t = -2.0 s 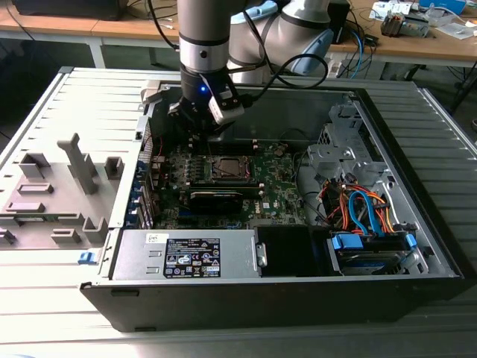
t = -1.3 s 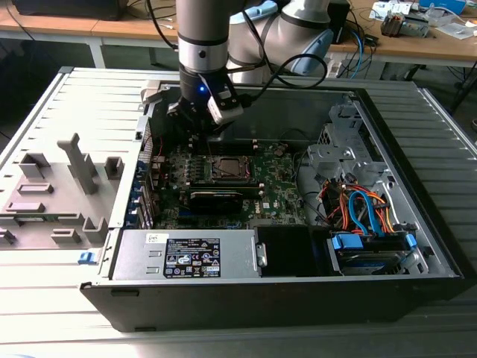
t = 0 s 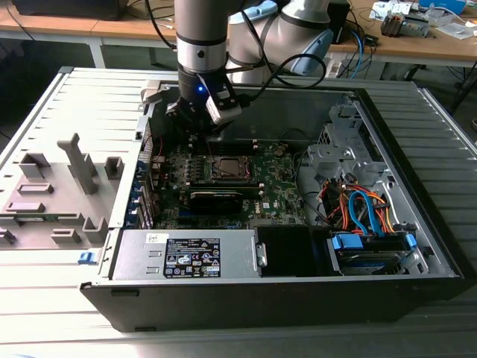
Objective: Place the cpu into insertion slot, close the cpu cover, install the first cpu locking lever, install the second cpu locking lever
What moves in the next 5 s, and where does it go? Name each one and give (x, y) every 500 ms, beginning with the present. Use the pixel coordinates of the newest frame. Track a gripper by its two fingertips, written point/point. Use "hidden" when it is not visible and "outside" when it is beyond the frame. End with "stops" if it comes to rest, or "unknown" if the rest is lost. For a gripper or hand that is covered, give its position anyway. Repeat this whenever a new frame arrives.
gripper: (202, 149)/(202, 149) (202, 149)/(202, 149) (200, 148)/(200, 148) (199, 144)/(199, 144) (199, 141)/(199, 141) (201, 141)/(200, 141) (203, 141)/(203, 141) (206, 141)/(206, 141) (209, 141)/(209, 141) (213, 141)/(213, 141) (215, 141)/(214, 141)

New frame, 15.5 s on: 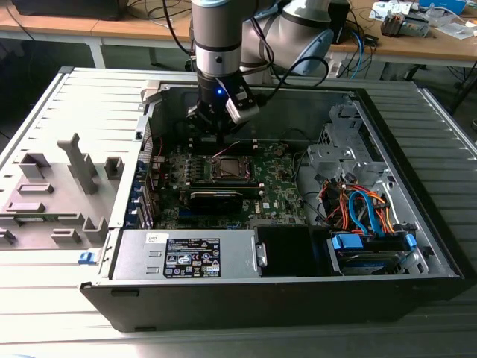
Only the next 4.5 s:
gripper: (221, 147)/(221, 147) (221, 149)/(221, 149) (221, 149)/(221, 149) (221, 148)/(221, 148) (221, 149)/(221, 149) (221, 150)/(221, 150) (223, 153)/(222, 153) (225, 154)/(225, 154) (228, 156)/(228, 156) (231, 157)/(230, 157)

